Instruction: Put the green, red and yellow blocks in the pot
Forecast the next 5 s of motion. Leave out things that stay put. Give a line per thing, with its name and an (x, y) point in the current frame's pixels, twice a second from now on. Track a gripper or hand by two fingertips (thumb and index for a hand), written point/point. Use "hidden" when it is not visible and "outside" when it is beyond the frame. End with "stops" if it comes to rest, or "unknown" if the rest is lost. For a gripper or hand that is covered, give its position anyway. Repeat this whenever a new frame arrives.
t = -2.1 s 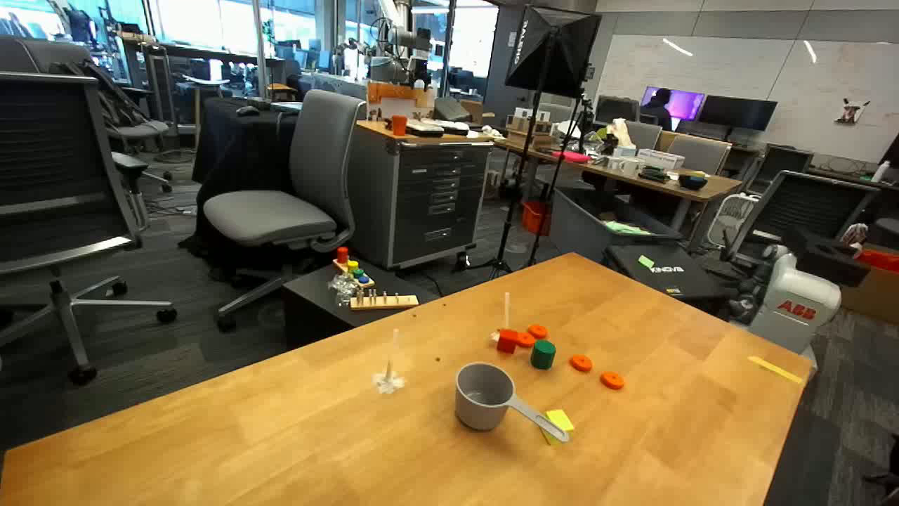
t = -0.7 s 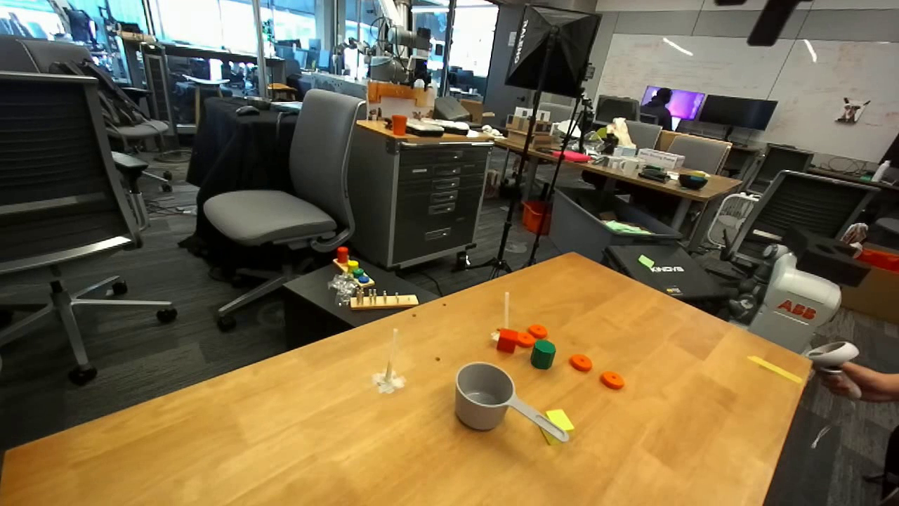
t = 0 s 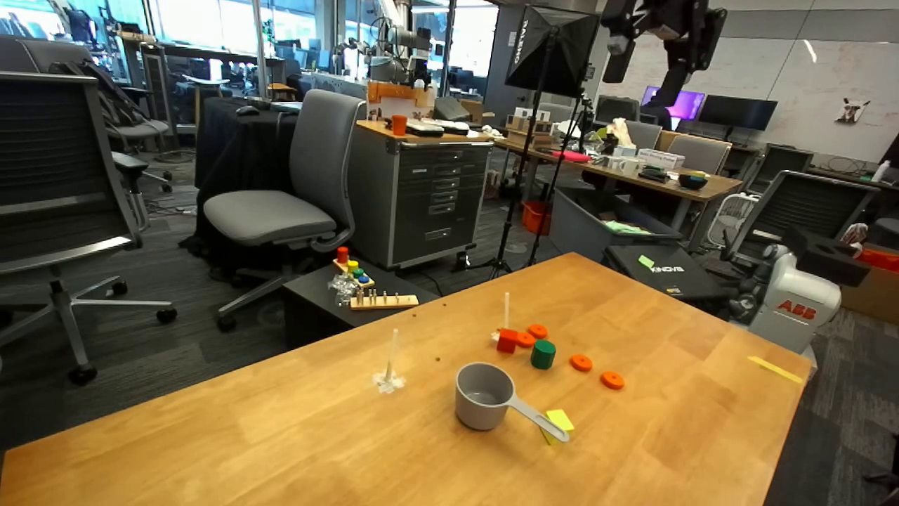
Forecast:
gripper: (663, 107)/(615, 86) (658, 182)/(610, 176) (646, 238)/(596, 239) (642, 252)/(592, 254) (642, 296)/(594, 303) (666, 310)/(622, 331) (629, 281)/(585, 297) (594, 272)/(547, 277) (556, 280)/(509, 276) (548, 318)/(501, 313) (559, 323)/(511, 314)

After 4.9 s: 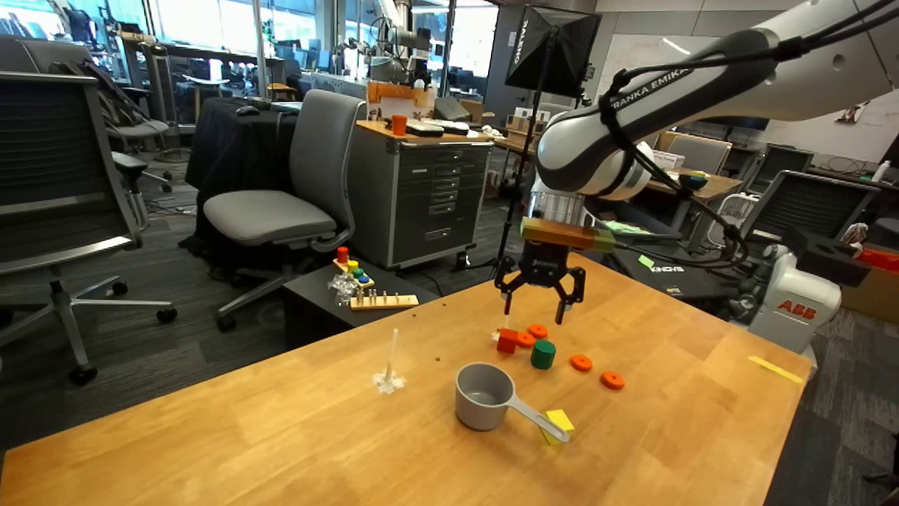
green cylinder block: (542, 354) (542, 354) (542, 354) (542, 354) (542, 354) (546, 353) (537, 347) (498, 306) (472, 294) (463, 316) (462, 331)
gripper: (558, 324)/(510, 316) (562, 337)/(513, 327) (570, 354)/(521, 343) (574, 354)/(525, 343) (570, 358)/(532, 349) (562, 359)/(540, 353) (552, 351)/(529, 345) (514, 310)/(491, 302) (488, 300)/(463, 290) (479, 324)/(453, 313) (478, 336)/(452, 325)

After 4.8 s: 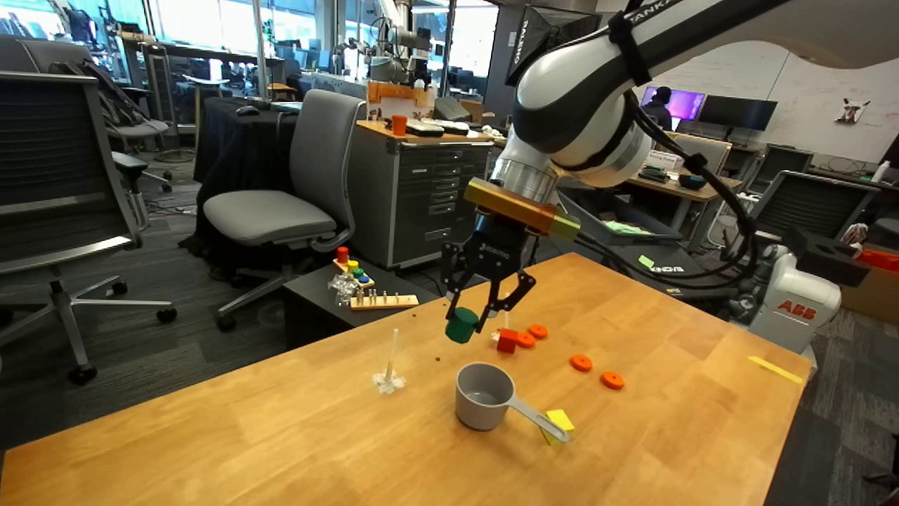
green cylinder block: (461, 325) (465, 341) (472, 363) (480, 386) (485, 401) stops
human hand: outside outside outside outside outside outside (891, 363)/(875, 370) (892, 377)/(876, 384) (891, 387)/(875, 394) (891, 388)/(875, 395) (894, 379)/(880, 386)
gripper: (477, 332)/(452, 321) (481, 346)/(454, 335) (488, 370)/(461, 359) (502, 380)/(461, 364) (523, 347)/(470, 324) (535, 309)/(488, 289) (534, 308)/(488, 292) (537, 318)/(492, 305) (533, 333)/(488, 321) (529, 341)/(484, 331) (513, 342)/(491, 337)

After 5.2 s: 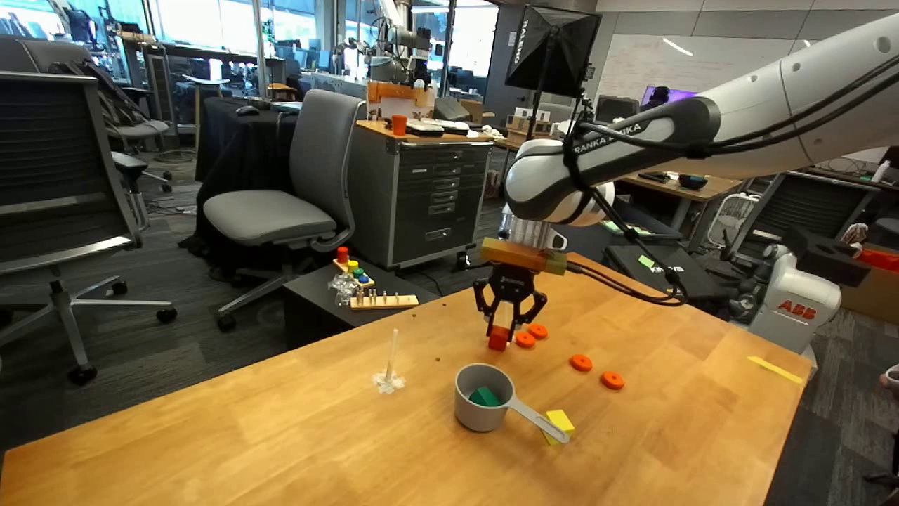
red cube block: (499, 339) (471, 324) (458, 329) (447, 334) (435, 340) (455, 351) (486, 355) (473, 380) stops
gripper: (510, 341)/(492, 336) (484, 329)/(465, 323) (457, 305)/(437, 297) (442, 325)/(421, 316) (448, 346)/(427, 336) (467, 356)/(445, 346) (500, 364)/(476, 352) (542, 367)/(488, 342) (583, 388)/(523, 367) (628, 389)/(564, 380) (621, 382)/(561, 378)

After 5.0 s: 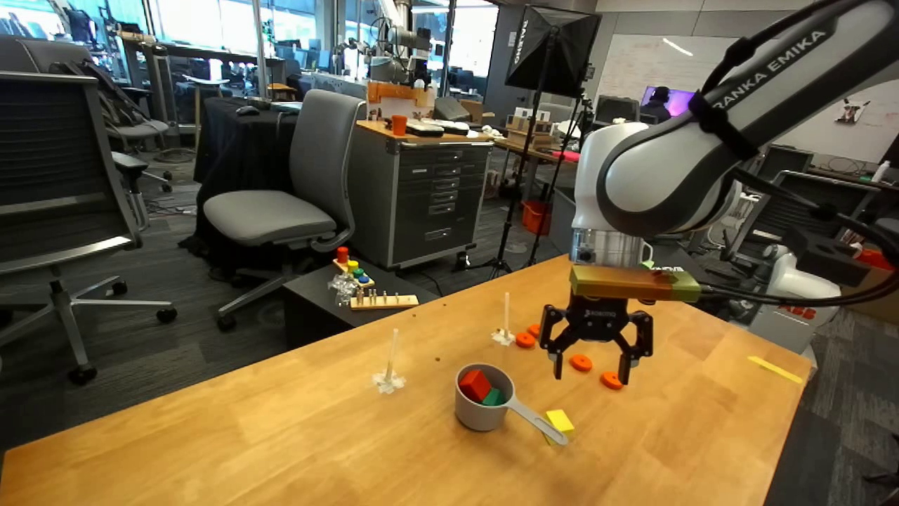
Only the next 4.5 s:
yellow cube block: (558, 427) (558, 427) (558, 427) (558, 427) (559, 427) (563, 424) (542, 370) (515, 332) (497, 349) (493, 381)
gripper: (621, 382)/(561, 378) (602, 398)/(543, 393) (599, 405)/(539, 399) (601, 420)/(541, 414) (598, 430)/(543, 425) (578, 431)/(556, 429) (552, 381)/(532, 376) (523, 335)/(504, 327) (504, 343)/(484, 334) (512, 353)/(469, 332)

